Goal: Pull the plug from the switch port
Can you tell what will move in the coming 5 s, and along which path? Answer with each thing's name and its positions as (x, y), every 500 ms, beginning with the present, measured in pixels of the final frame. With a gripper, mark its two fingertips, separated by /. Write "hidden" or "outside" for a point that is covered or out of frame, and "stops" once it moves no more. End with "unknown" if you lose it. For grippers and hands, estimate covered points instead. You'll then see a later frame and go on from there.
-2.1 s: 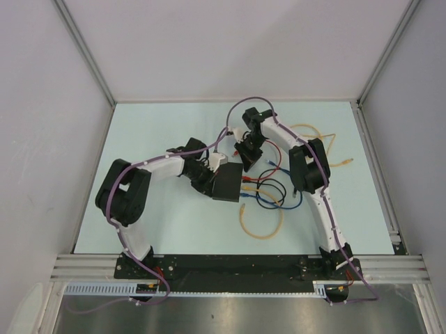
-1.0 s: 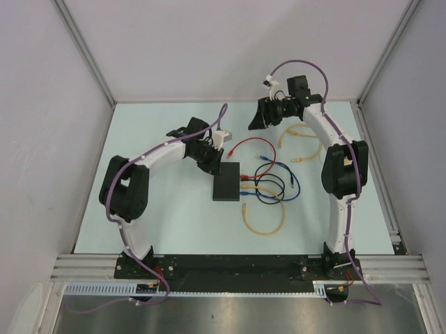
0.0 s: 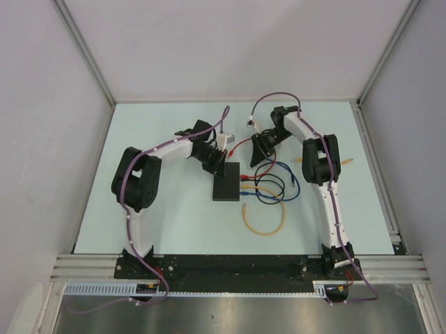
robot's right gripper: (251, 166)/(254, 164) (242, 173)/(245, 172) (241, 174)/(244, 173) (241, 175)/(243, 175) (241, 176)/(243, 176) (241, 176)/(243, 176) (242, 176)/(242, 176) (242, 176)/(242, 176) (243, 175)/(243, 175) (245, 177)/(245, 177) (246, 177)/(246, 177)

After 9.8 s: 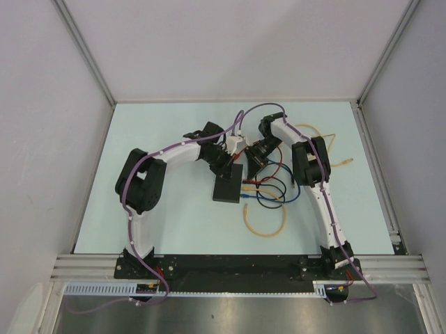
red ethernet cable: (261, 161) (263, 161) (263, 161) (266, 159) (280, 145) (307, 130) (305, 135) stops
robot's left gripper: (231, 180)/(231, 180) (231, 180)/(231, 180) (231, 180)/(231, 180) (231, 180)/(231, 180) (232, 180)/(232, 180) (232, 180)/(232, 180) (231, 180)/(231, 180) (215, 198)/(215, 198) (216, 201)/(216, 201) (214, 194)/(214, 194) (223, 185)/(223, 185)
robot's right gripper: (249, 180)/(249, 180) (248, 153)/(248, 153) (276, 151)/(279, 149) (280, 153)/(280, 153) (294, 130)/(294, 130) (318, 124)/(325, 122) (274, 147)/(280, 144) (252, 171)/(255, 169) (249, 170)/(251, 170) (248, 170)/(252, 169) (247, 173)/(250, 173)

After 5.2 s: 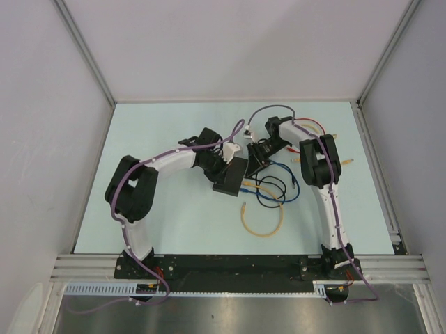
black ethernet cable: (271, 186) (271, 186) (271, 186) (271, 186) (271, 186) (271, 187) (273, 187) (278, 154) (288, 135) (296, 127) (301, 108)
robot's left gripper: (224, 184)/(224, 184) (226, 181)/(226, 181) (227, 181)/(227, 181) (228, 180)/(228, 180) (230, 180)/(230, 180) (230, 180)/(230, 180) (231, 181)/(231, 181) (232, 181)/(232, 181) stops
robot's right gripper: (246, 176)/(249, 176) (245, 178)/(247, 178) (245, 178)/(247, 178) (246, 178)/(247, 179) (246, 179)/(247, 179) (248, 178)/(249, 179) (253, 178)/(253, 179) (262, 144)/(263, 144) (298, 93)/(299, 92) (319, 95)/(320, 95) (316, 36)/(317, 35)

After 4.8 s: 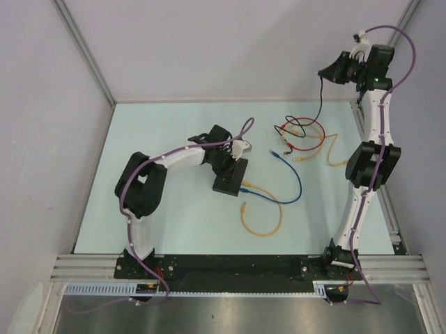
black network switch: (230, 175) (230, 175) (230, 175) (230, 175) (230, 175) (227, 175) (220, 173) (220, 173) (221, 172) (222, 166) (222, 166)
black ethernet cable: (298, 122) (304, 92) (319, 122) stops
yellow ethernet cable: (262, 210) (262, 210) (262, 210) (262, 210) (262, 210) (261, 208) (259, 201) (259, 201) (258, 201) stops
robot's left gripper: (232, 180)/(232, 180) (235, 178)/(235, 178) (235, 177)/(235, 177) (229, 170)/(229, 170) (207, 176)/(207, 176) (206, 186)/(206, 186) (209, 178)/(209, 178) (208, 191)/(208, 191) (207, 189)/(207, 189) (210, 178)/(210, 178) (212, 174)/(212, 174)
robot's right gripper: (319, 73)/(319, 73) (337, 24)/(338, 24) (320, 96)/(329, 97) (294, 103)/(307, 103) (253, 154)/(253, 154) (245, 170)/(245, 170) (236, 163)/(237, 162) (245, 158)/(250, 156) (244, 159)/(249, 156) (242, 158)/(246, 156) (239, 169)/(242, 167)

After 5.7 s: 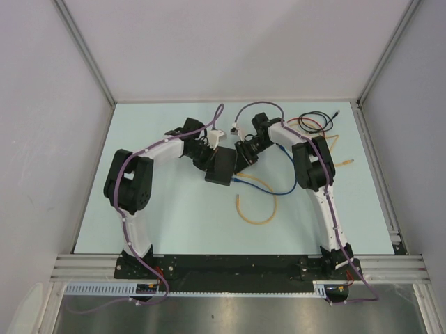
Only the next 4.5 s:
yellow ethernet cable: (256, 198) (254, 200) (254, 200) (251, 202) (247, 205) (247, 205) (247, 205) (247, 205) (247, 205) (258, 205)
robot's left gripper: (215, 173)/(215, 173) (216, 173)/(216, 173) (217, 172)/(217, 172) (217, 173)/(217, 173) (218, 173)/(218, 173) (219, 174)/(219, 174) (221, 176)/(221, 176) (220, 178)/(220, 178) (219, 179)/(219, 179) (217, 184)/(217, 184)
robot's right gripper: (234, 173)/(236, 172) (235, 173)/(236, 173) (236, 173)/(236, 173) (240, 176)/(241, 176) (240, 173)/(242, 172) (263, 187)/(264, 182) (270, 217)/(265, 210) (274, 225)/(271, 222) (267, 215)/(261, 208) (272, 220)/(272, 220)

